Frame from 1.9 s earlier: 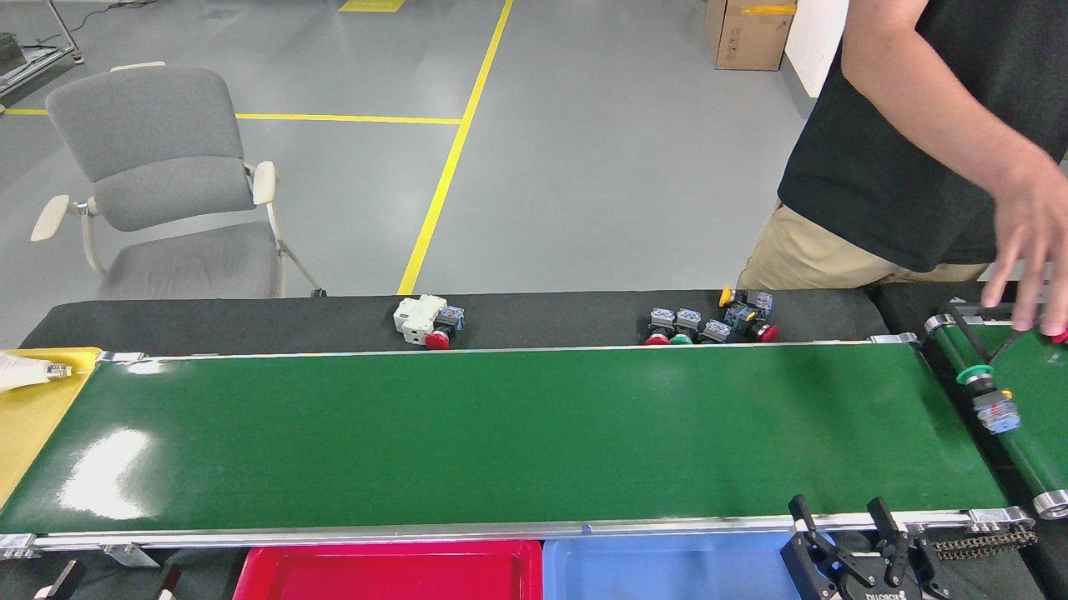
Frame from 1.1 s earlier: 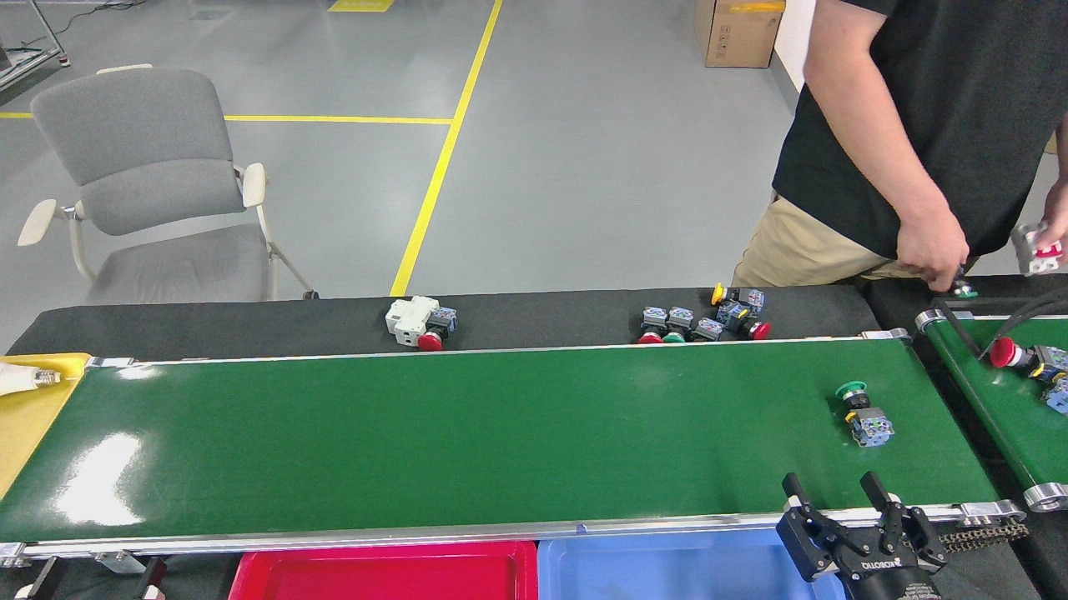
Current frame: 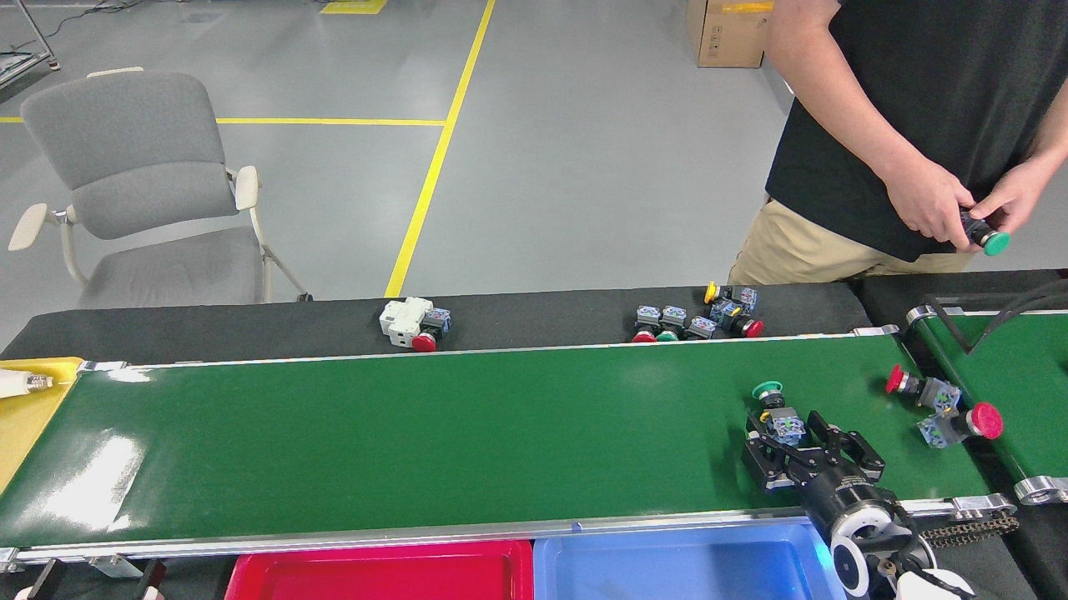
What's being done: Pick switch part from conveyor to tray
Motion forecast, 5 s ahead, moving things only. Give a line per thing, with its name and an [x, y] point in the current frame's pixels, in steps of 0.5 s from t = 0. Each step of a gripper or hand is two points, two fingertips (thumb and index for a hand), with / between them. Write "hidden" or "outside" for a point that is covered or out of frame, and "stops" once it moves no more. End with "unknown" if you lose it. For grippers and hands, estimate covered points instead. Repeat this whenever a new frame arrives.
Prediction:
green push button: [778, 413] [754, 408] [589, 423] [436, 597] hidden hidden hidden hidden hidden hidden hidden
red push button: [923, 390] [883, 420] [847, 423] [814, 425] [771, 425] [728, 428] [691, 431] [652, 433] [613, 434] [558, 462] [470, 552]
red push button: [961, 425] [923, 480] [886, 484] [849, 486] [806, 483] hidden hidden hidden [781, 593] stops
green push button: [983, 233] [1048, 375] [1006, 381] [919, 402] [861, 402] [823, 402] [786, 405] [750, 406] [717, 409] [681, 412] [640, 413]
white circuit breaker: hidden hidden [1055, 366] [1026, 373] [983, 375] [935, 384] [904, 395] [870, 400] [839, 403] [805, 405] [764, 406]
green push button: hidden hidden hidden hidden [1053, 365] [1015, 371] [965, 383] [928, 404] [897, 411] [863, 415] [822, 415]
green push button: [671, 325] [671, 325] [671, 325] [670, 325] [669, 324] [754, 297] [994, 353] [999, 385] [949, 413] [905, 428] [863, 428]
red push button: [644, 325] [644, 325] [644, 325] [645, 325] [662, 320] [771, 289] [1022, 352] [1033, 371] [1001, 377] [959, 384] [911, 391]
red button with yellow tab: [736, 318] [736, 318] [743, 319] [842, 321] [839, 315] [832, 284] hidden hidden [1061, 372] [1041, 374] [984, 375]
yellow push button: [731, 297] [731, 297] [736, 298] [818, 315] [817, 312] [847, 276] hidden hidden hidden hidden [1010, 367]
red button with yellow tab: [698, 332] [698, 332] [698, 332] [692, 331] [632, 328] [625, 328] [626, 328] [626, 328] [630, 328] [646, 324] [694, 308]
red push button: [431, 330] [431, 330] [431, 330] [430, 330] [427, 330] [424, 332] [424, 332] [424, 332] [428, 331] [465, 326] [588, 311]
white circuit breaker: [404, 322] [404, 322] [404, 322] [407, 320] [402, 322] [396, 323] [397, 323] [399, 323] [402, 322] [438, 320] [560, 313]
hand on the left: [973, 203]/[965, 248] [915, 239]/[907, 264] [756, 274]/[732, 290] [846, 306]/[786, 332] [724, 327]/[662, 331] [792, 287]/[739, 302] [961, 317]/[962, 342] [819, 252]/[805, 267] [637, 260]/[608, 260] [526, 285]/[478, 283] [613, 291]/[578, 313]
hand on the right: [973, 213]/[995, 238] outside outside [887, 254]/[888, 281] [815, 299]/[859, 322] [830, 265]/[847, 293] outside [1003, 242]/[1020, 255] [935, 256]/[951, 259] [867, 258]/[882, 261] [756, 287]/[782, 294]
robot's left gripper: [68, 565]/[159, 567] [68, 565]/[158, 567] [62, 566]/[153, 566] [43, 570]/[139, 564] [52, 576]/[146, 573] [51, 584]/[145, 581] [53, 579]/[147, 576] stops
robot's right gripper: [800, 414]/[769, 416] [763, 405]/[760, 405] [568, 431]/[567, 432] [481, 544]/outside [770, 482]/[705, 497] [825, 529]/[751, 528] [820, 508]/[743, 508] [731, 471]/[661, 484] [659, 431]/[598, 449] [570, 434]/[570, 435] [444, 504]/[397, 576]

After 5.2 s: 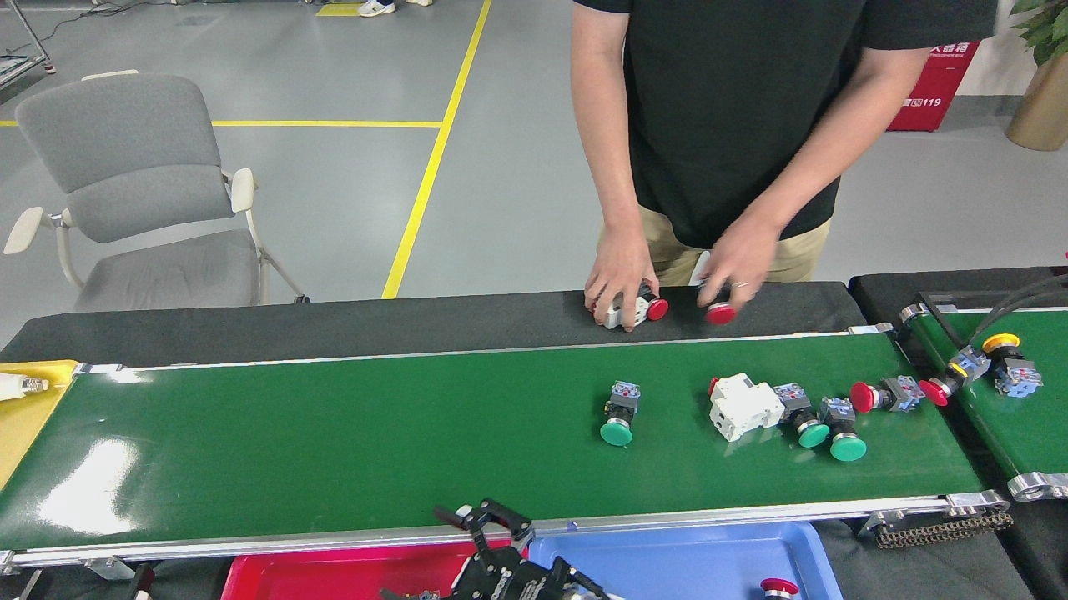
red push button: [779, 592] [780, 593] [786, 594] [790, 595] [791, 595] [780, 592] [752, 583] hidden hidden [746, 579] [761, 585]
green push button: [619, 413] [587, 416] [557, 418] [525, 418] [490, 418] [438, 422] [367, 436] [316, 434] [283, 431] [253, 435] [319, 547]
white circuit breaker: [744, 407] [713, 410] [684, 413] [657, 410] [627, 405] [598, 423] [606, 491] [626, 563] [633, 578] stops
green push button: [801, 415] [768, 419] [739, 422] [713, 415] [684, 401] [633, 394] [564, 395] [513, 400] [480, 404] [447, 407] [439, 408]
green push button: [843, 428] [809, 432] [780, 437] [751, 432] [719, 419] [671, 418] [601, 418] [547, 422] [513, 426] [480, 430] [469, 432]
red push button: [886, 395] [856, 399] [831, 404] [801, 407] [767, 408] [715, 405] [644, 400] [592, 402] [559, 406] [527, 410] [519, 413]
red button with yellow tab: [956, 375] [923, 382] [900, 392] [871, 396] [836, 397] [785, 394] [712, 386] [660, 384] [628, 389] [597, 394] [591, 398]
yellow push button: [1010, 367] [977, 384] [965, 427] [944, 451] [906, 453] [852, 448] [777, 435] [723, 432] [686, 438] [649, 443] [638, 440]
red button with yellow tab: [718, 300] hidden [1063, 417] [1042, 423] [1004, 433] [940, 464] [864, 450] [810, 445] [776, 451] [742, 457] [734, 470]
red push button: [649, 303] [773, 258] hidden hidden [1046, 385] [970, 380] [884, 391] [834, 413] [803, 423] [772, 429] [766, 441]
white circuit breaker: [621, 310] [748, 269] [882, 228] hidden hidden [1050, 373] [988, 354] [920, 346] [871, 358] [823, 371] [823, 385]
hand on the left: [656, 293]/[627, 328] [787, 242]/[748, 287] [916, 204]/[882, 253] [925, 200]/[910, 241] [886, 195]/[889, 227] [715, 134]/[707, 153] [668, 95]/[657, 121] [649, 101]/[638, 122] [643, 120]/[637, 137] [635, 147]/[634, 165] [711, 155]/[690, 172]
hand on the right: [701, 302]/[733, 310] [883, 219]/[904, 243] outside outside outside [978, 142]/[987, 152] [901, 72]/[897, 89] outside outside outside [874, 177]/[881, 190]
robot's left gripper: [53, 575]/[147, 572] [65, 576]/[156, 577] [179, 516]/[257, 536] [182, 513]/[260, 533] [182, 502]/[260, 522] [208, 497]/[284, 521] [289, 474]/[358, 508] [249, 451]/[315, 468] [256, 443]/[318, 461] [261, 426]/[270, 427] [330, 534]/[351, 552]
robot's right gripper: [438, 516]/[390, 593] [748, 500]/[675, 504] [723, 451]/[651, 454] [680, 425]/[612, 431] [635, 396]/[612, 399] [593, 386]/[592, 386] [636, 492]/[599, 511] [694, 485]/[625, 508] [730, 473]/[658, 480] [657, 436]/[639, 439] [638, 431]/[636, 432]

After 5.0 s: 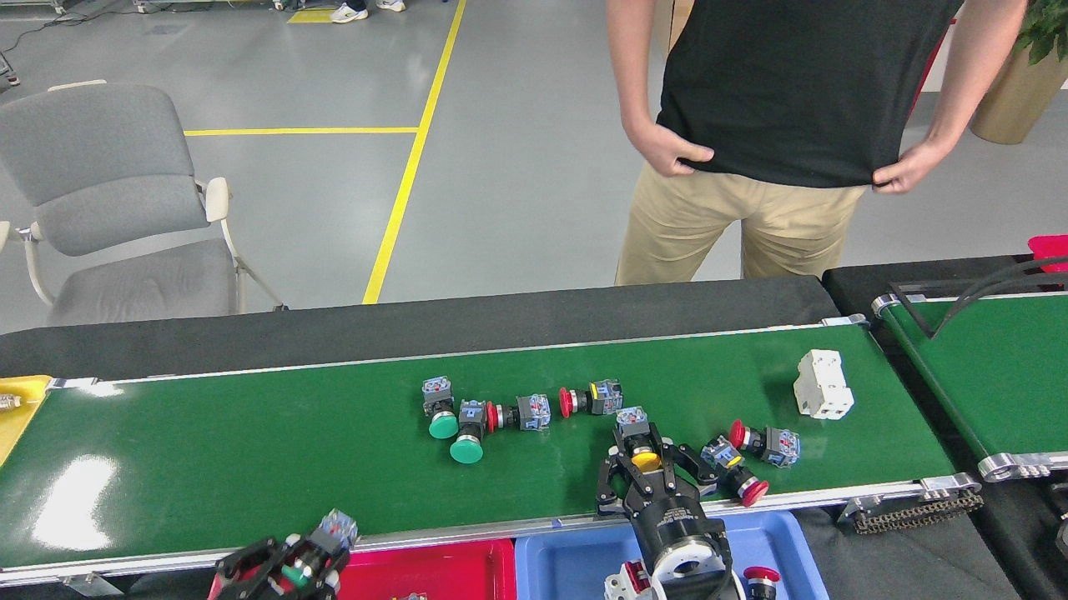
green push button: [320, 548] [342, 595] [344, 593] [326, 597] [330, 597] [329, 597] [326, 597] [322, 597] [320, 597] [319, 597] [334, 597]
green push button: [439, 408] [408, 410] [378, 410] [315, 423] [281, 426] [243, 429] [199, 435] [155, 439] [169, 447] [204, 457] hidden
green push button: [469, 432] [435, 435] [403, 437] [340, 448] [304, 451] [263, 455] [217, 457] [180, 450] [192, 460] [224, 479] [299, 588]
red push button: [519, 413] [486, 417] [456, 420] [393, 428] [359, 432] [320, 435] [280, 433] [241, 429] [228, 418] [225, 405] [209, 402]
red button with yellow tab: [591, 398] [560, 402] [531, 405] [472, 410] [437, 414] [398, 417] [356, 422] [312, 428] [291, 430] [278, 430] [252, 427]
yellow push button: [637, 440] [472, 500] hidden hidden hidden hidden hidden hidden hidden hidden hidden
red button with yellow tab: [734, 470] [700, 477] [666, 482] [607, 482] [567, 486] [543, 480] [485, 501] [396, 565] [373, 583] [374, 583] [387, 580]
red push button: [766, 442] [735, 449] [703, 455] [642, 452] [605, 456] [564, 445] [520, 439] [475, 444] [439, 449] [408, 453] [381, 455]
white circuit breaker: [823, 385] [792, 390] [765, 397] [702, 392] [669, 395] [631, 399] [588, 401] [543, 405] [508, 410] [478, 414] [453, 418]
hand on the left: [713, 155]/[691, 172] [580, 164]/[566, 166] [609, 172]/[592, 185] [552, 193]/[544, 207] [568, 199]/[559, 210] [576, 200]/[568, 212] [573, 200]/[565, 212] [575, 198]/[566, 209] [572, 197]/[563, 209] [568, 198]/[558, 210] [587, 198]/[577, 210]
hand on the right: [874, 177]/[881, 190] [783, 164]/[788, 169] [729, 191]/[742, 194] [691, 178]/[706, 181] [714, 170]/[723, 179] [716, 176]/[728, 187] [709, 178]/[721, 190] [712, 177]/[724, 188] [711, 177]/[723, 187] [707, 177]/[720, 188] [732, 180]/[744, 192]
robot's left gripper: [328, 537]/[351, 557] [220, 587]/outside [104, 579]/[189, 582] [192, 520]/[268, 536] [221, 475]/[290, 486] [208, 467]/[277, 475] [167, 453]/[239, 452] [149, 444]/[220, 438] [158, 446]/[183, 443] [232, 487]/[254, 494] [236, 591]/outside
robot's right gripper: [638, 430]/[636, 431] [487, 485]/[432, 539] [522, 494]/[457, 546] [674, 498]/[599, 508] [632, 474]/[562, 489] [557, 462]/[541, 467] [496, 488]/[495, 489] [433, 522]/[373, 590] [612, 453]/[541, 477] [767, 444]/[692, 445] [810, 454]/[732, 455]

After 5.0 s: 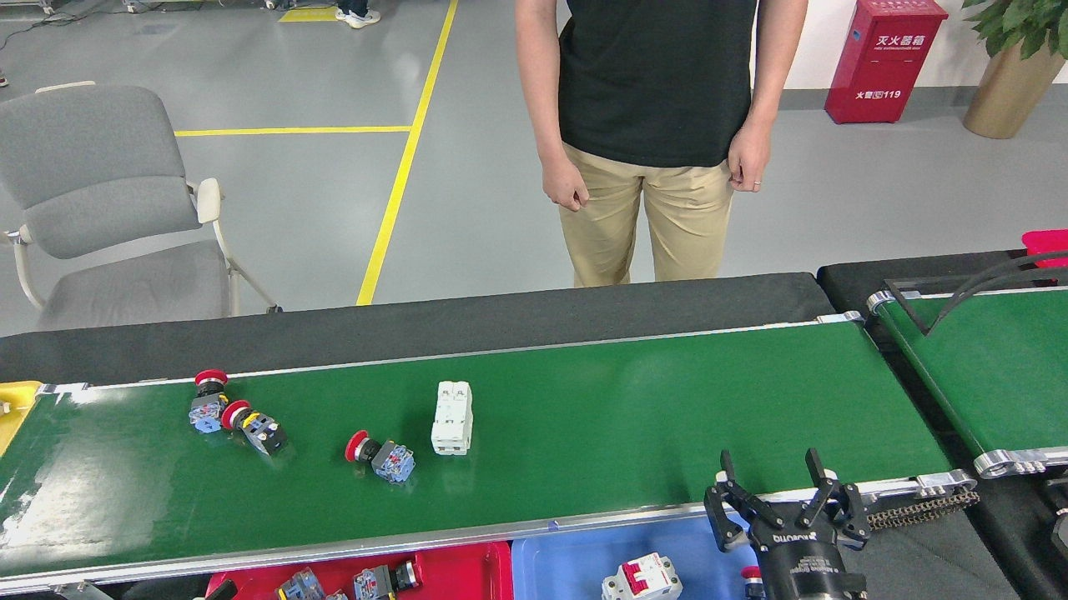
red push button: [209, 402] [175, 404] [129, 412] [72, 425] [31, 436] [8, 434] [6, 429] [5, 435] [4, 434] [2, 432] hidden
red button with yellow tab: [252, 427] [219, 430] [171, 437] [115, 450] [97, 451] [124, 440] [234, 486] [319, 572] [316, 587] [312, 588] [301, 591]
red push button: [381, 455] [344, 460] [298, 467] [242, 480] [199, 488] [186, 475] [191, 453] [163, 452] [122, 455] [76, 463] [25, 474]
white circuit breaker: [452, 418] [416, 422] [370, 428] [314, 437] [269, 446] [240, 445] [258, 438] [269, 436] [229, 440] [185, 445] [123, 459]
hand on the left: [587, 198]/[577, 210] [594, 197]/[585, 208] [583, 202]/[573, 213] [566, 200]/[557, 212] [557, 201]/[549, 213] [567, 201]/[558, 213] [593, 199]/[583, 211] [604, 199]/[594, 211] [603, 200]/[593, 212] [599, 199]/[590, 211] [581, 199]/[573, 211]
hand on the right: [733, 180]/[744, 192] [736, 180]/[747, 192] [724, 180]/[736, 192] [704, 180]/[716, 192] [693, 179]/[705, 191] [703, 181]/[715, 192] [733, 183]/[745, 195] [749, 183]/[758, 201] [752, 182]/[758, 211] [744, 183]/[749, 206] [724, 182]/[728, 201]
robot's left gripper: [236, 591]/outside outside [100, 494]/[181, 501] [68, 470]/[146, 467] [87, 459]/[103, 456] [143, 441]/[147, 441] [265, 523]/[274, 527] [301, 566]/outside [103, 592]/[189, 587] [92, 531]/[175, 528] [76, 482]/[153, 473]
robot's right gripper: [810, 455]/[732, 456] [867, 486]/[791, 493] [866, 492]/[793, 502] [863, 493]/[791, 502] [859, 471]/[788, 479] [859, 472]/[789, 480] [872, 481]/[800, 486] [867, 485]/[796, 489] [870, 498]/[798, 504] stops

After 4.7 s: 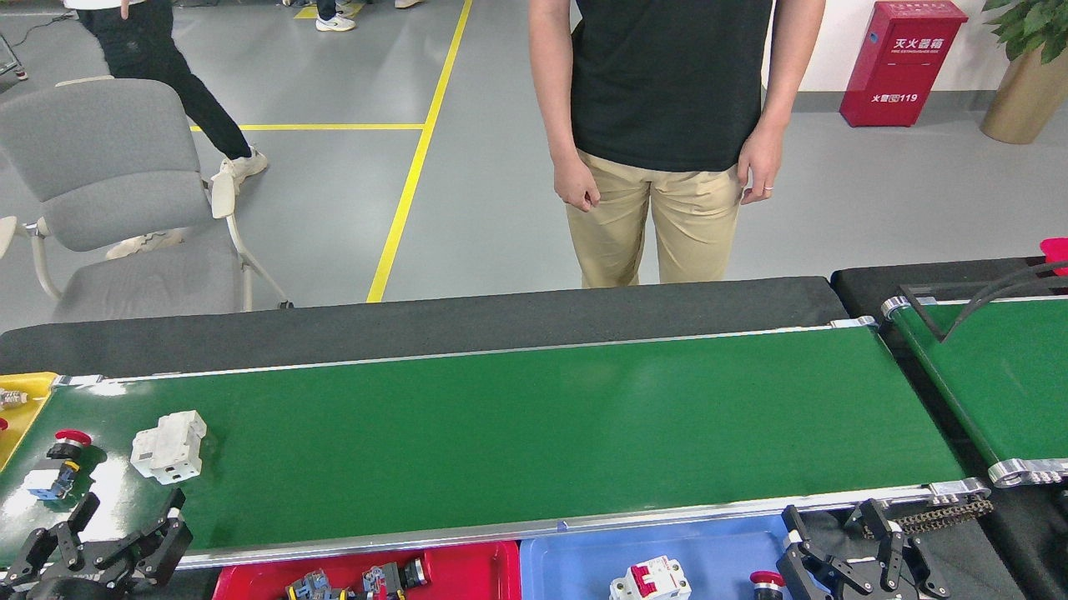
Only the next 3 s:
red push button: [768, 588] [752, 583] [745, 580] [752, 582] [755, 582] stops
white circuit breaker: [652, 583] [636, 580] [630, 577] [636, 579] [640, 580] [647, 580] [664, 578]
red button with yellow tab: [312, 588] [295, 592] [290, 593] [296, 592] [301, 591] stops
red push button: [58, 465] [7, 478] hidden hidden hidden hidden hidden
white circuit breaker: [169, 447] [97, 465] [65, 467] [185, 474] [453, 558] [557, 577] [584, 585]
hand on the left: [597, 198]/[589, 210] [572, 200]/[564, 212] [562, 200]/[554, 213] [573, 202]/[565, 213] [579, 203]/[570, 215] [577, 203]/[568, 216] [506, 185]/[494, 195]
hand on the right: [741, 183]/[744, 202] [714, 182]/[719, 200] [701, 185]/[704, 200] [710, 187]/[714, 202] [717, 186]/[720, 202] [727, 195]/[729, 211] [688, 248]/[691, 262]
robot's left gripper: [97, 501]/[177, 498] [38, 486]/[118, 471] [48, 470]/[77, 461] [157, 456]/[168, 455] [472, 546]/[484, 556] [512, 555]/outside [271, 518]/[350, 526]
robot's right gripper: [866, 504]/[794, 510] [856, 492]/[784, 500] [846, 482]/[774, 491] [846, 480]/[775, 489] [847, 477]/[776, 486] [849, 477]/[777, 485] [861, 479]/[788, 486]

